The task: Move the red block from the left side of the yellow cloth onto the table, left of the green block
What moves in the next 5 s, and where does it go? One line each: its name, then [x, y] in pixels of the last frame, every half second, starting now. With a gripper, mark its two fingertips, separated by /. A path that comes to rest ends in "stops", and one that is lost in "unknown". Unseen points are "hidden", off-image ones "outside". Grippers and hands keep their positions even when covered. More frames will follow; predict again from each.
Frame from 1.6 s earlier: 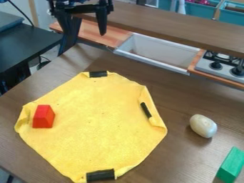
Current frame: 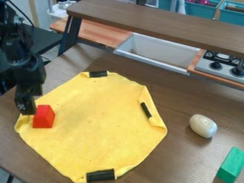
red block: [43, 117] [43, 117] [43, 117] [44, 117] [47, 105] [60, 113] [80, 135] [100, 157] [126, 174] [159, 181] hidden
black robot gripper: [28, 114]/[36, 96] [32, 123]/[40, 104] [36, 127]/[44, 108] [40, 126]/[45, 111] [43, 114]/[47, 101] [57, 122]/[60, 109] [80, 146]/[80, 131] [103, 169]/[100, 154] [131, 182]/[126, 172] [166, 182]/[159, 181] [170, 182]/[162, 178]

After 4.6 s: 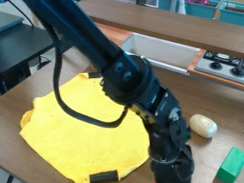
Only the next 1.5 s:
black robot gripper: [173, 182]/[166, 182] [163, 177]/[154, 170] [127, 146]/[113, 130] [98, 121]/[81, 97]

